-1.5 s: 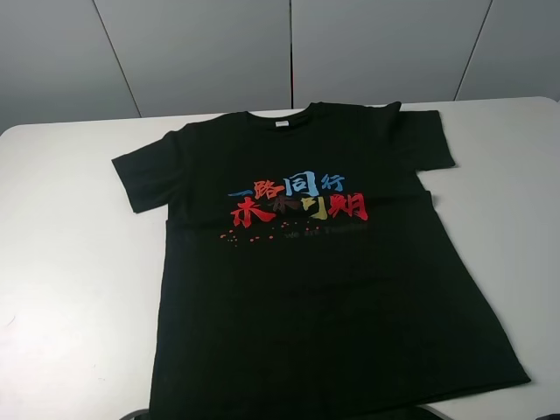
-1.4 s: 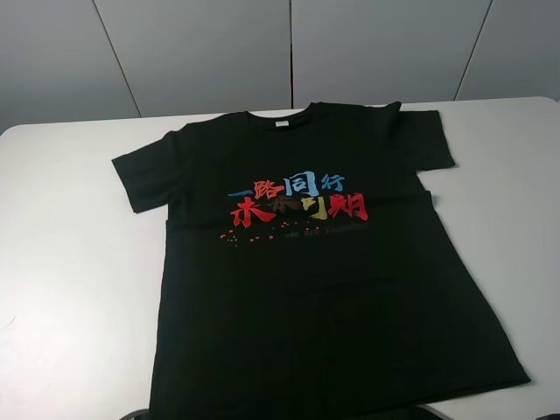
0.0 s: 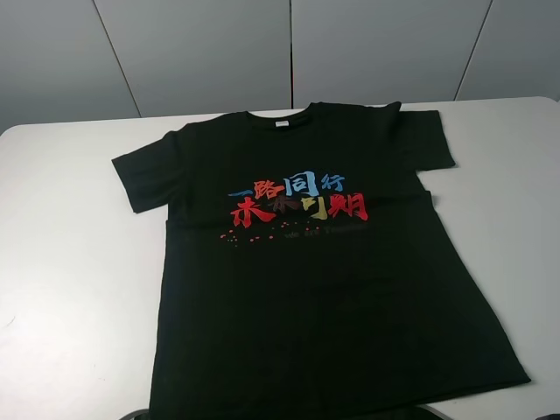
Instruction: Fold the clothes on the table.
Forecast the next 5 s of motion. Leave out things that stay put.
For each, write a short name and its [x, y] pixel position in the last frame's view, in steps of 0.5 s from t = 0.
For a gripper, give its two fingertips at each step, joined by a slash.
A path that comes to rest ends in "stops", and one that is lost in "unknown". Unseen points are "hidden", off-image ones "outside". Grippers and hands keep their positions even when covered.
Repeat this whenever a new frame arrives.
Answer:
left gripper: outside outside outside outside outside outside [159, 111]/[162, 106] [169, 184]/[173, 179] [176, 216]/[181, 206] [184, 229]/[189, 217] [190, 234]/[194, 222]
right gripper: outside outside outside outside [482, 20]/[487, 27] [460, 65]/[466, 71] [435, 129]/[440, 134] [424, 174]/[429, 178] [408, 189]/[412, 197] [409, 194]/[413, 204] [413, 211]/[418, 221]

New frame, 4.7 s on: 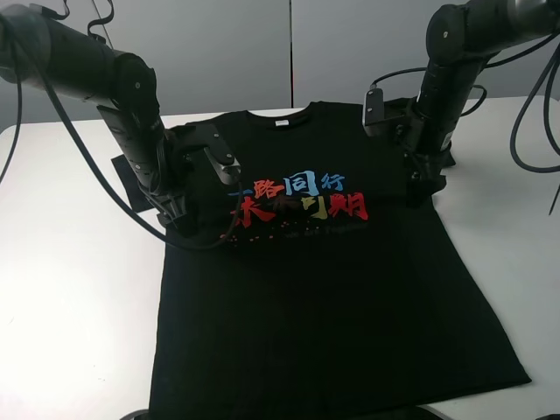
left gripper: [188, 234]/[193, 222] [191, 234]/[194, 222] [191, 234]/[194, 222] [186, 239]/[190, 225] [182, 243]/[187, 228] [181, 250]/[185, 235] [175, 245]/[180, 235] [171, 241]/[175, 236] stops
right gripper: [409, 197]/[414, 207] [414, 214]/[418, 224] [415, 216]/[419, 227] [417, 214]/[422, 225] [420, 212]/[424, 223] [421, 212]/[425, 222] [421, 212]/[425, 222] [422, 211]/[426, 221] [425, 208]/[431, 216] [429, 204]/[435, 211] [433, 201]/[439, 205]

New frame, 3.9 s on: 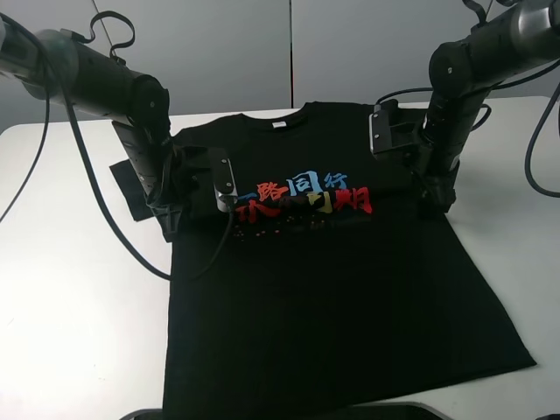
black printed T-shirt: [316, 257] [316, 256] [316, 255] [316, 254] [316, 252] [316, 251] [314, 240] [304, 159] [287, 114] [271, 214] [266, 206]
left gripper: [172, 241]/[175, 236] [172, 241]/[175, 236] [172, 241]/[175, 236] [172, 241]/[175, 236] [172, 241]/[175, 236] [172, 241]/[175, 236] [171, 222]/[175, 218] [171, 186]/[174, 182] outside [44, 228]/[83, 221] [60, 225]/[81, 217]
right gripper: [424, 209]/[431, 217] [428, 205]/[434, 212] [432, 202]/[438, 207] [436, 198]/[442, 201] [436, 199]/[441, 203] [435, 201]/[440, 205] [435, 186]/[439, 190] [435, 154]/[439, 157] outside [421, 176]/[427, 182] [420, 184]/[427, 190]

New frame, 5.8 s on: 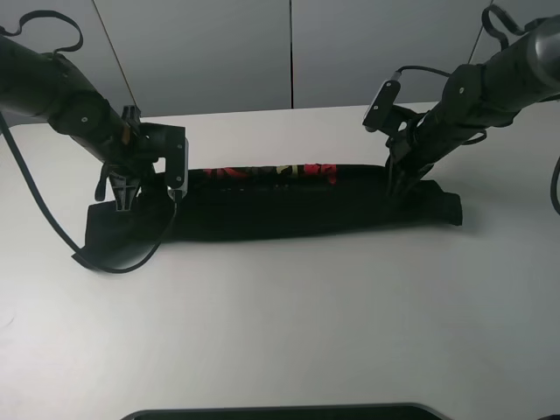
black printed T-shirt: [263, 207] [264, 205] [264, 205] [264, 205] [264, 205] [261, 205] [255, 206] [252, 207] [299, 191] [338, 177] [298, 192]
left gripper: [123, 210]/[128, 206] [138, 204]/[143, 197] [157, 147]/[165, 133] [144, 126]/[149, 117] [139, 127]/[143, 119] [139, 130]/[144, 122] [140, 129]/[145, 120] stops
right gripper: [390, 194]/[396, 199] [386, 179]/[394, 186] [382, 122]/[398, 136] [417, 128]/[461, 133] [409, 163]/[456, 170] [398, 191]/[429, 200] [388, 198]/[405, 207] [382, 204]/[385, 212] [411, 159]/[415, 167] [414, 117]/[419, 125] [304, 155]/[309, 164]

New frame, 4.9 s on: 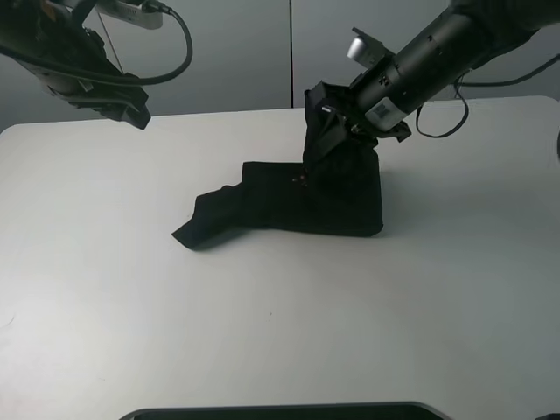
black printed T-shirt: [300, 191] [289, 199] [282, 193] stops
left gripper: [143, 126]/[147, 117] [144, 126]/[149, 117] [145, 125]/[150, 116] [146, 124]/[151, 115] [148, 123]/[152, 115] [149, 123]/[153, 114] [143, 107]/[148, 98] [135, 87]/[140, 78] outside outside outside
right gripper: [309, 149]/[314, 157] [279, 186]/[286, 195] [244, 155]/[273, 179] [212, 142]/[255, 175] [217, 138]/[257, 165] [222, 134]/[260, 155] [201, 144]/[239, 161] [184, 150]/[220, 166] [236, 112]/[259, 124] [288, 74]/[298, 82] outside

